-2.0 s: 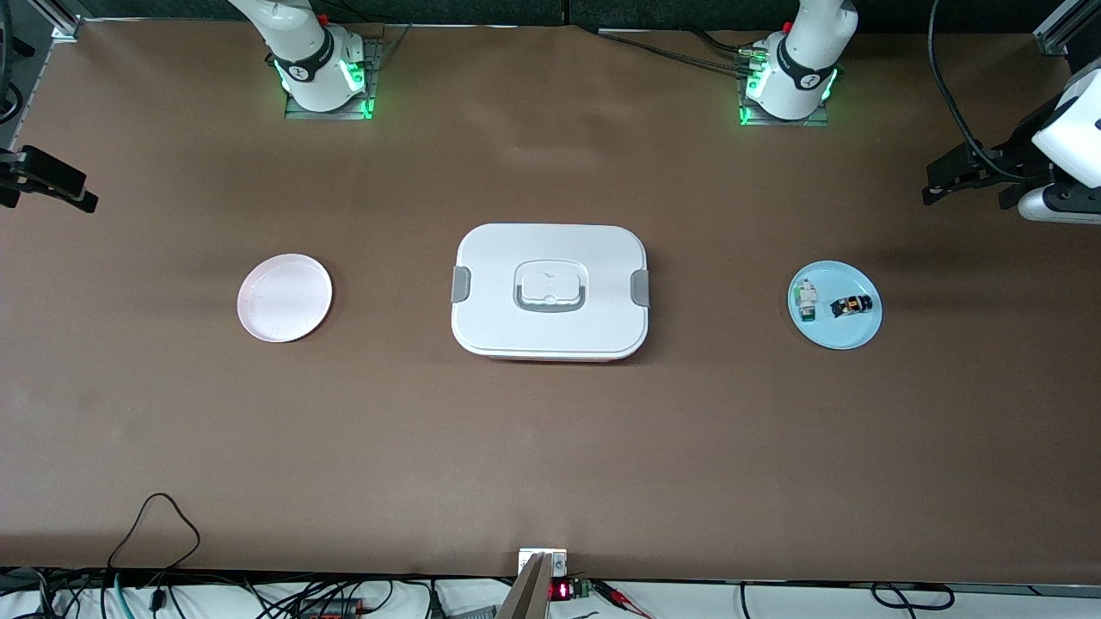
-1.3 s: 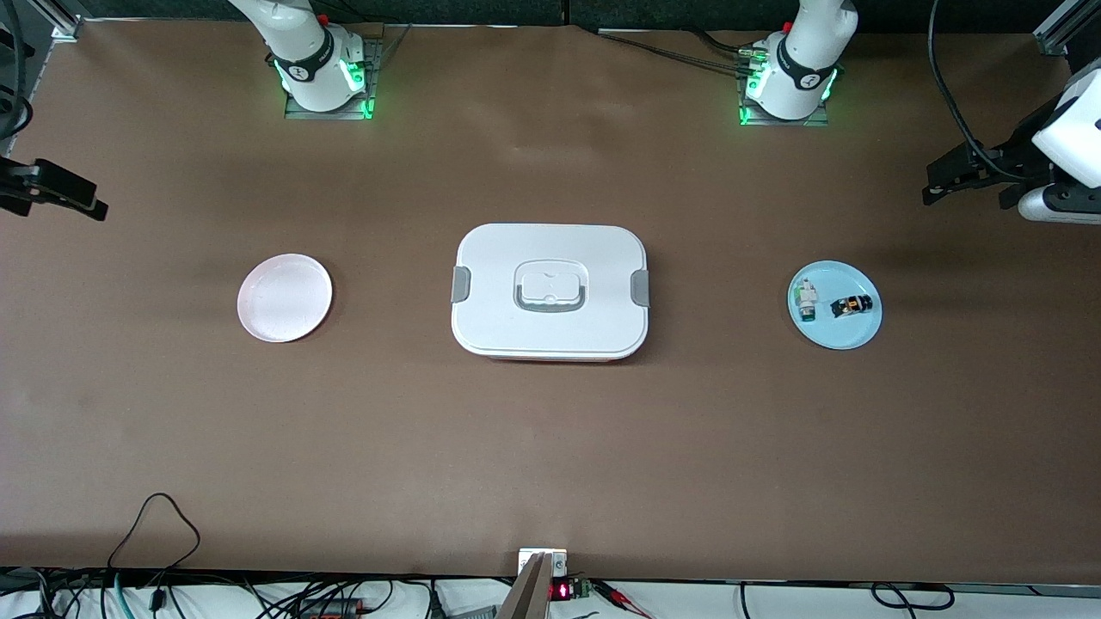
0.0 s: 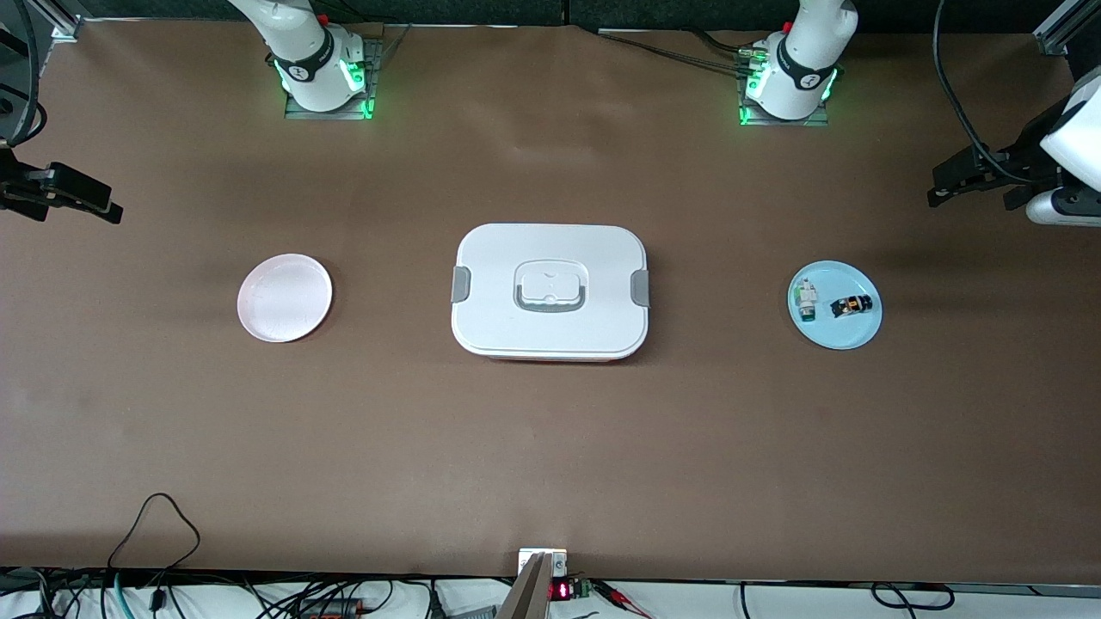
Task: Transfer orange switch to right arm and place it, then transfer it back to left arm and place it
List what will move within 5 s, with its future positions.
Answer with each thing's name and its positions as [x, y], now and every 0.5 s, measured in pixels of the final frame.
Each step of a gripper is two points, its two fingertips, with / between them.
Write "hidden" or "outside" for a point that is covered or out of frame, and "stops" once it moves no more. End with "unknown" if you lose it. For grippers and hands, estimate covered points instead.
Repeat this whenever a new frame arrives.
orange and black switch: [852, 306] [852, 306] [852, 306] [852, 306] [852, 306] [852, 306] [852, 306] [849, 306] [840, 303] [840, 299] [828, 272]
robot's left gripper: [932, 200]/[1002, 203] [942, 204]/[1010, 207] [935, 227]/[991, 230] [897, 275]/[952, 280] [870, 292]/[918, 291] [858, 298]/[903, 292] [845, 306]/[889, 296] [835, 313]/[876, 304] [825, 309]/[866, 300] [828, 306]/[860, 302] [833, 301]/[866, 299]
robot's right gripper: [48, 214]/[116, 217] [48, 214]/[116, 217] [48, 214]/[116, 217] [48, 214]/[117, 217] [49, 213]/[117, 215] [50, 212]/[118, 215] [50, 212]/[118, 214] [50, 212]/[118, 214] [45, 212]/[112, 216] [35, 185]/[104, 189] [58, 204]/[124, 208]

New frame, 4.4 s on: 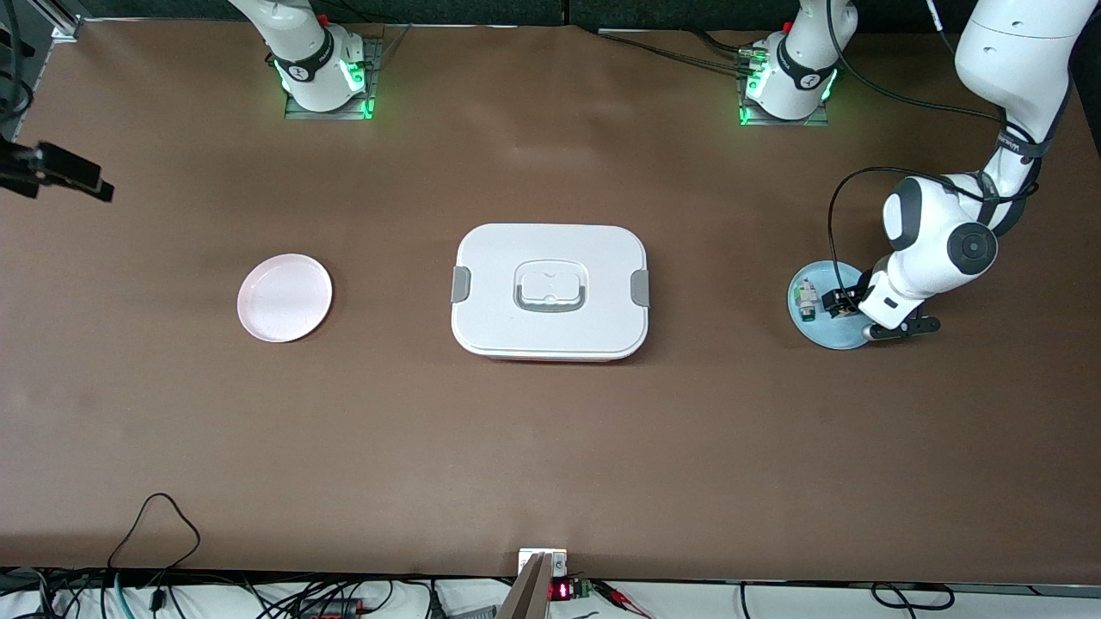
orange and black switch: [841, 303] [829, 275] [817, 248] [762, 209] [653, 157] [545, 104] [522, 121] [510, 148] [507, 159] stops
robot's left gripper: [828, 306]/[859, 302] [834, 303]/[866, 301] [828, 271]/[863, 271] [769, 198]/[805, 199] [682, 98]/[720, 83] [524, 100]/[554, 66] [489, 165]/[510, 117] stops
robot's right gripper: [39, 190]/[107, 194] [55, 196]/[121, 200] [69, 229]/[133, 233] [111, 238]/[179, 241] [93, 238]/[161, 243] [99, 240]/[164, 244] [126, 243]/[185, 239] [185, 249]/[224, 234] [273, 250]/[291, 228] [336, 242]/[331, 211] [408, 228]/[398, 193]

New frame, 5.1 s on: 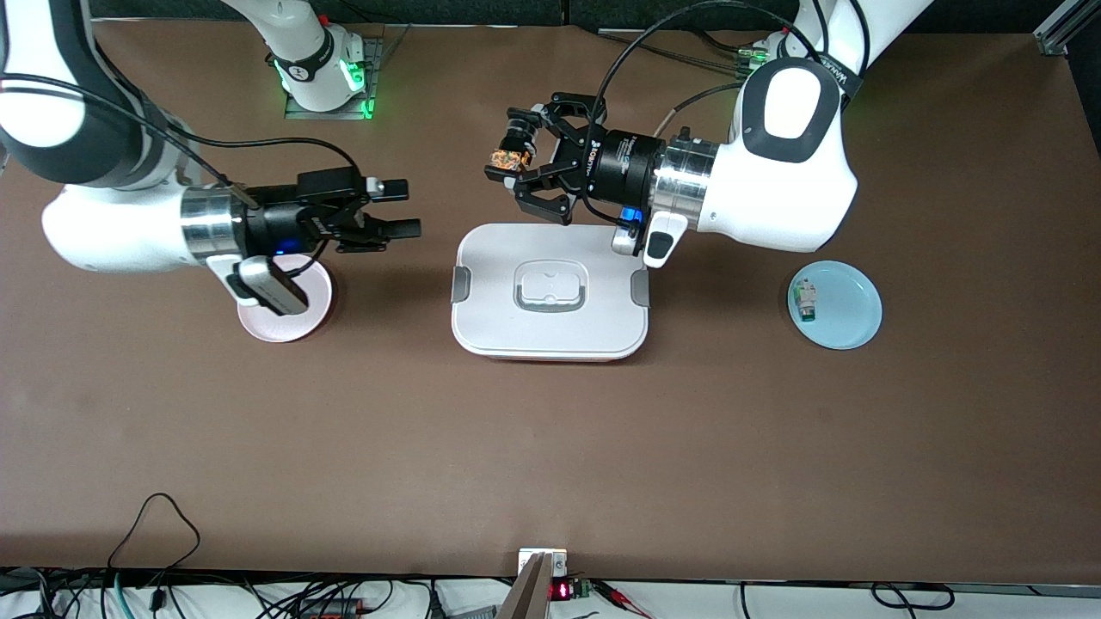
orange and black switch: [507, 160] [508, 162] [509, 163] [509, 165] [509, 165] [509, 165] [509, 165] [509, 165] [505, 166] [495, 173] [483, 180]
robot's left gripper: [487, 168]/[506, 117] [487, 167]/[506, 117] [487, 168]/[506, 117] [487, 172]/[506, 121] [487, 172]/[506, 121] [487, 172]/[506, 121] [486, 171]/[506, 120] [486, 171]/[505, 119] [491, 187]/[514, 121] [493, 194]/[517, 124] [496, 185]/[525, 121]
robot's right gripper: [421, 225]/[410, 190] [481, 217]/[471, 184] [513, 203]/[505, 170] [505, 183]/[497, 147] [515, 169]/[506, 133] [522, 165]/[513, 131] [535, 159]/[532, 140] [536, 157]/[533, 142] [534, 159]/[532, 144] [530, 162]/[527, 147] [511, 179]/[510, 163]

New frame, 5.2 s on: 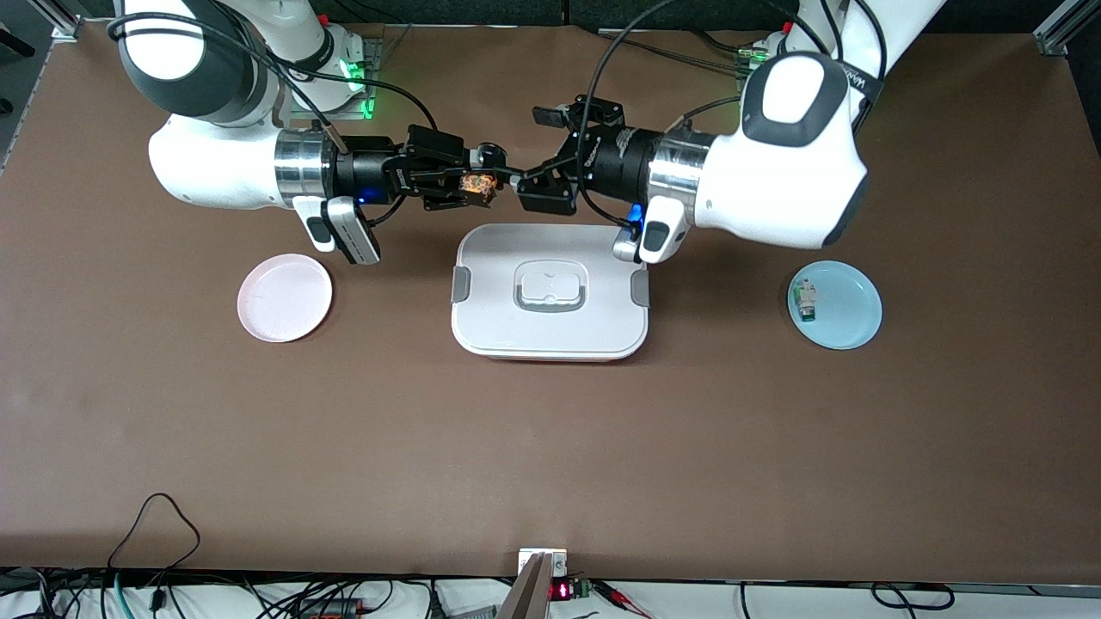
orange and black switch: [478, 182] [428, 217] [367, 245] [306, 268] hidden hidden hidden hidden [289, 291] stops
robot's left gripper: [496, 168]/[532, 116] [488, 106]/[542, 91] [521, 113]/[580, 118] [554, 128]/[615, 136] [628, 150]/[689, 150] [802, 158]/[864, 167] [891, 181]/[960, 193] [903, 187]/[979, 198] [904, 195]/[974, 202] stops
robot's right gripper: [504, 180]/[505, 165] [453, 219]/[459, 205] [375, 248]/[387, 233] [294, 273]/[305, 256] [259, 294]/[268, 277] [269, 294]/[275, 278] [270, 295]/[275, 279] [283, 302]/[287, 287] [275, 311]/[284, 281] [231, 329]/[257, 288] [208, 321]/[258, 295]

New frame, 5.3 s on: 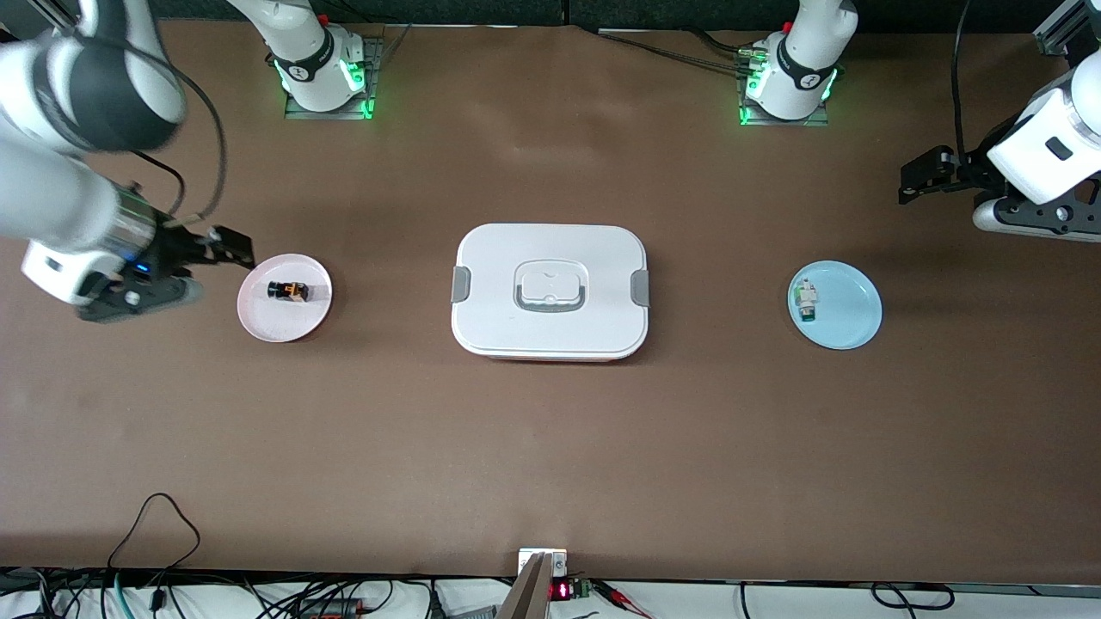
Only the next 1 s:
robot's right gripper: [193, 280]/[251, 266] [107, 272]/[178, 265] [84, 269]/[152, 272]

